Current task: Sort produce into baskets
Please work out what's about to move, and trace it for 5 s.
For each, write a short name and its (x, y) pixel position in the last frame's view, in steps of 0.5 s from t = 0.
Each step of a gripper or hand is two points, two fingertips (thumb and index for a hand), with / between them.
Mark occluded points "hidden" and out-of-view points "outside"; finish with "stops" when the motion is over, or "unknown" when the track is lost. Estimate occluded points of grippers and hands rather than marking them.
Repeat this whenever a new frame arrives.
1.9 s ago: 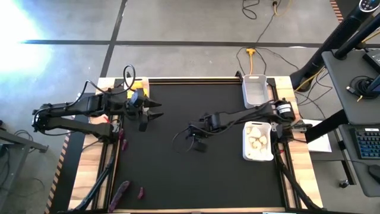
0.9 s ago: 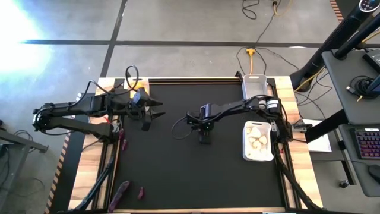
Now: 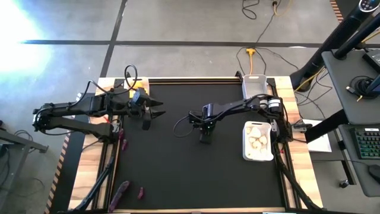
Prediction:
left gripper: (164, 103)/(166, 112) (164, 106)/(166, 114) (165, 104)/(167, 112) (166, 104)/(168, 112) (160, 103)/(163, 110) (147, 111)/(147, 118) (136, 125)/(132, 131) (132, 133)/(127, 138) (129, 137)/(124, 142) (126, 141)/(122, 147) (158, 134)/(154, 138)
right gripper: (199, 122)/(199, 126) (208, 99)/(208, 103) (241, 87)/(239, 91) (249, 90)/(247, 94) (251, 91)/(247, 96) (250, 87)/(246, 94) (239, 86)/(234, 92) (230, 91)/(225, 96) (226, 96)/(221, 102) (222, 102)/(217, 108) (226, 118)/(222, 125)

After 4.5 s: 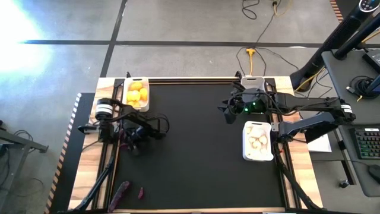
left gripper: (126, 141)/(122, 147) (158, 134)/(154, 138) (190, 127)/(186, 130) (210, 123)/(206, 125) (210, 121)/(203, 124) (201, 121)/(193, 124) (185, 128)/(177, 132) (168, 135)/(162, 139) (160, 131)/(153, 136) (154, 128)/(148, 133) (153, 133)/(147, 138)
right gripper: (222, 102)/(217, 108) (226, 118)/(222, 125) (230, 134)/(226, 141) (230, 145)/(228, 153) (224, 143)/(224, 151) (219, 134)/(218, 142) (214, 130)/(214, 136) (208, 126)/(209, 131) (220, 109)/(219, 113) (234, 93)/(232, 97) (244, 93)/(241, 96)

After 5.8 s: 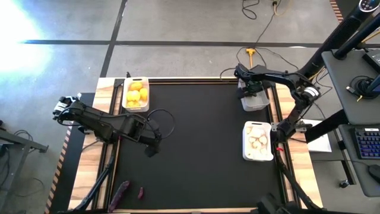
small purple sweet potato: (121, 134) (121, 134) (121, 134) (121, 134) (120, 136) (120, 138) (120, 139) (119, 141) (119, 143) (118, 147) (117, 150)
left gripper: (150, 138)/(143, 143) (135, 128)/(128, 134) (126, 130)/(121, 137) (124, 131)/(120, 138) (124, 132)/(120, 140) (123, 133)/(119, 142) (123, 136)/(120, 143) (123, 138)/(120, 145) (124, 140)/(120, 147) (124, 143)/(120, 150) (125, 145)/(120, 152)
right gripper: (255, 95)/(250, 100) (241, 87)/(236, 93) (235, 99)/(231, 105) (233, 103)/(228, 109) (233, 103)/(228, 109) (233, 103)/(228, 109) (233, 104)/(229, 110) (233, 105)/(229, 111) (234, 107)/(230, 113) (235, 110)/(232, 117) (236, 113)/(233, 120)
hand on the left: outside outside outside outside outside outside outside (76, 132)/(81, 138) (69, 113)/(75, 118) (56, 81)/(63, 85) (44, 49)/(52, 51)

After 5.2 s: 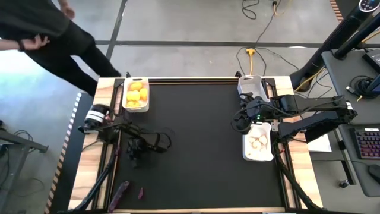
small purple sweet potato: (117, 151) hidden hidden hidden hidden hidden hidden hidden hidden hidden (206, 133)
left gripper: (125, 146)/(121, 153) (121, 149)/(117, 156) (120, 150)/(117, 156) (128, 153)/(125, 158) (137, 157)/(134, 162) (145, 161)/(143, 165) (145, 161)/(142, 164) (162, 153)/(159, 156) (192, 135)/(188, 138) (204, 131)/(199, 134) (193, 132)/(186, 136)
right gripper: (237, 115)/(234, 121) (237, 115)/(234, 121) (237, 115)/(234, 121) (237, 115)/(234, 121) (237, 115)/(234, 121) (237, 115)/(234, 121) (237, 115)/(234, 121) (238, 116)/(235, 123) (236, 132)/(233, 139) (228, 142)/(226, 150) (214, 137)/(214, 145)
hand on the left: (39, 36)/(47, 38) (31, 6)/(36, 11) (15, 1)/(20, 3) outside outside outside outside outside outside outside outside

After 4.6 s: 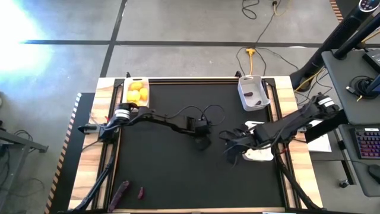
small purple sweet potato: hidden (206, 133) hidden hidden hidden hidden hidden hidden (254, 100) stops
left gripper: (205, 131)/(201, 134) (190, 133)/(183, 137) (171, 140)/(164, 144) (159, 145)/(152, 149) (158, 146)/(151, 151) (156, 148)/(149, 153) (158, 148)/(150, 153) (152, 157)/(145, 162) (141, 179)/(134, 183) (144, 190)/(137, 194) (143, 192)/(138, 195)
right gripper: (226, 143)/(224, 152) (211, 135)/(212, 143) (208, 132)/(209, 138) (205, 130)/(207, 135) (206, 123)/(207, 128) (234, 96)/(232, 101) (249, 90)/(246, 94) (253, 92)/(249, 96) (253, 88)/(247, 93) (252, 80)/(247, 85) (254, 75)/(249, 79)

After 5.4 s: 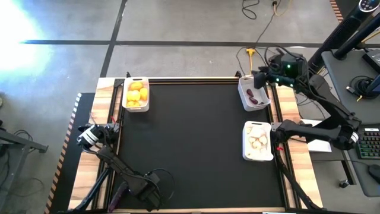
left gripper: (142, 193)/(138, 196) (155, 177)/(150, 180) (176, 153)/(172, 155) (183, 139)/(179, 140) (200, 136)/(196, 138) (196, 136)/(190, 138) (178, 138)/(170, 141) (156, 143)/(149, 148) (144, 158)/(136, 163) (135, 170)/(127, 174) (132, 174)/(125, 178)
right gripper: (255, 71)/(251, 74) (239, 90)/(235, 97) (223, 122)/(221, 130) (220, 129)/(220, 137) (218, 139)/(218, 146) (210, 143)/(211, 150) (204, 141)/(206, 148) (201, 140)/(203, 144) (221, 113)/(221, 117) (241, 95)/(238, 98) (251, 91)/(248, 95)

